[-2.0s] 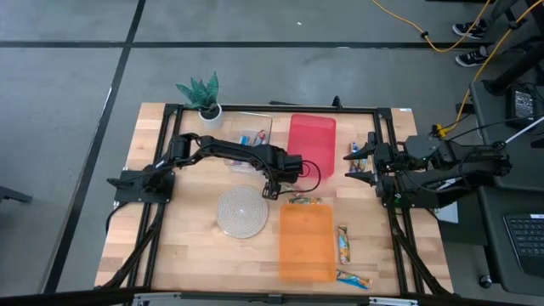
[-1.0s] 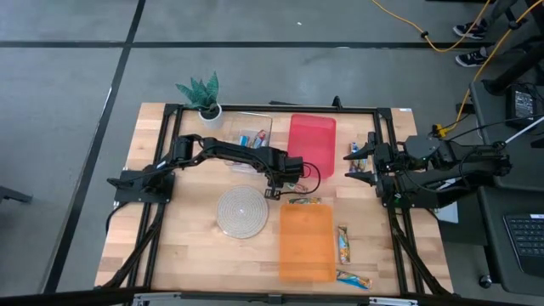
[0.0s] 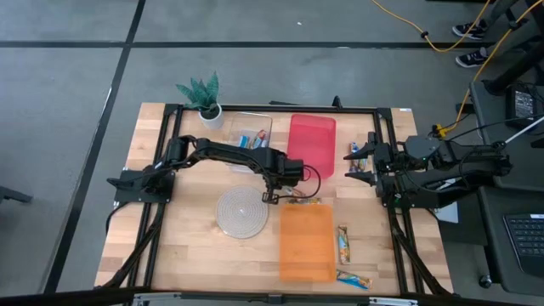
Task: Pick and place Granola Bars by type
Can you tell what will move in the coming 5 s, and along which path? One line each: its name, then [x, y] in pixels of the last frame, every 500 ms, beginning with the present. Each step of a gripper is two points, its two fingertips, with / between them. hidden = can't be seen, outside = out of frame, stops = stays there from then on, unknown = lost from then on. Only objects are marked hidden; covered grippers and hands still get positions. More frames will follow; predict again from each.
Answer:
red-wrapped granola bar: [293, 191] [299, 179] [299, 155] [280, 121] [263, 100] [255, 111] [253, 130] stops
robot's left gripper: [279, 182]/[279, 183] [285, 169]/[285, 169] [290, 145]/[290, 145] [263, 109]/[263, 109] [241, 92]/[241, 92] [237, 107]/[237, 107] [239, 125]/[239, 125] [241, 132]/[241, 132] [240, 132]/[241, 133] [240, 129]/[244, 134] [244, 127]/[247, 133]

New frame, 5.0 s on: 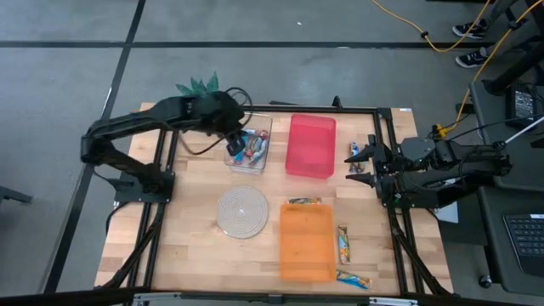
robot's left gripper: [244, 127]/[247, 133] [231, 140]/[232, 146] [212, 145]/[212, 150] [219, 150]/[219, 153] [221, 159]/[222, 161] [222, 160]/[222, 161] [220, 158]/[221, 160] [213, 162]/[212, 165] [215, 168]/[215, 170] stops
robot's right gripper: [346, 176]/[345, 162] [345, 175]/[344, 161] [335, 163]/[337, 150] [326, 169]/[329, 155] [324, 169]/[327, 156] [324, 169]/[327, 156] [324, 169]/[327, 155] [323, 169]/[326, 155] [323, 169]/[325, 156] [323, 169]/[325, 156] [344, 157]/[354, 151]

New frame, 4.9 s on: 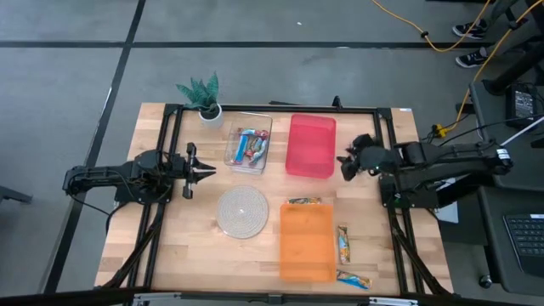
blue and purple granola bar: hidden [362, 158] [362, 158] [361, 158] [360, 158] [358, 157] [356, 156] [354, 154] [352, 147] [347, 139] [338, 137]
robot's right gripper: [338, 158]/[347, 151] [354, 155]/[367, 151] [355, 159]/[371, 159] [356, 159]/[371, 161] [358, 158]/[365, 159] [360, 158]/[363, 158] [356, 158]/[357, 158] [354, 156]/[355, 156] [353, 146]/[353, 146] [350, 138]/[350, 138] [340, 139]/[341, 138]

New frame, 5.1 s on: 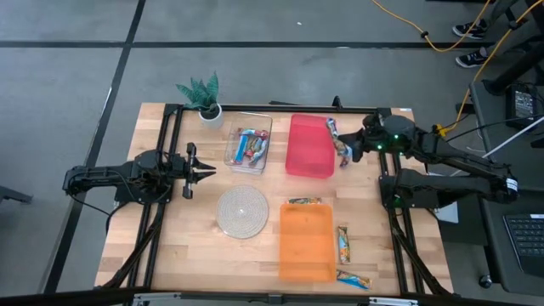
blue and purple granola bar: [337, 137] [331, 124] [325, 117] [317, 127] [313, 139] [313, 143] stops
robot's right gripper: [338, 137]/[338, 136] [329, 126]/[329, 126] [328, 114]/[328, 114] [318, 127]/[318, 127] [314, 139]/[314, 138] [313, 140]/[314, 140] [313, 143]/[315, 141] [327, 134]/[330, 131] [351, 132]/[355, 129] [354, 143]/[358, 141] [346, 139]/[350, 138]

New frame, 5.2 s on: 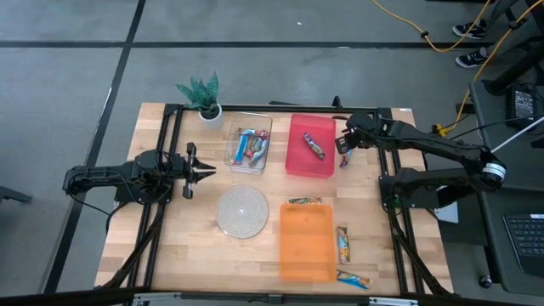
blue and purple granola bar: [347, 154] [347, 154] [347, 154] [347, 154] [348, 154] hidden [355, 152] [348, 148] [339, 124] [318, 123] [310, 128]
robot's right gripper: [345, 139]/[351, 137] [341, 143]/[354, 139] [343, 156]/[356, 152] [345, 158]/[353, 156] [348, 158]/[351, 157] [356, 157]/[359, 156] [349, 155]/[351, 154] [350, 155]/[350, 153] [336, 128]/[337, 125] [317, 128]/[319, 125] [312, 134]/[313, 132]

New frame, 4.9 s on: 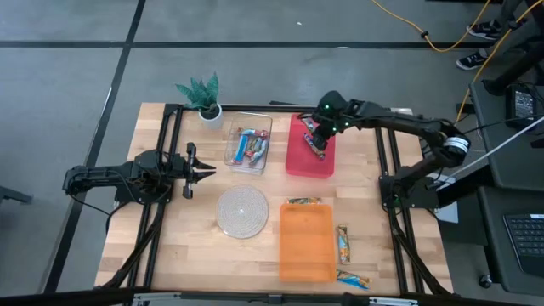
blue and purple granola bar: [310, 127] [309, 131] [308, 134] [303, 142] [298, 147] stops
robot's right gripper: [312, 134]/[314, 133] [311, 137]/[312, 135] [311, 140]/[312, 138] [308, 150]/[312, 147] [318, 152]/[324, 145] [332, 172]/[337, 166] [345, 217]/[348, 208] [357, 242]/[360, 232] [358, 239]/[362, 228] [347, 249]/[356, 233] [339, 242]/[350, 229]

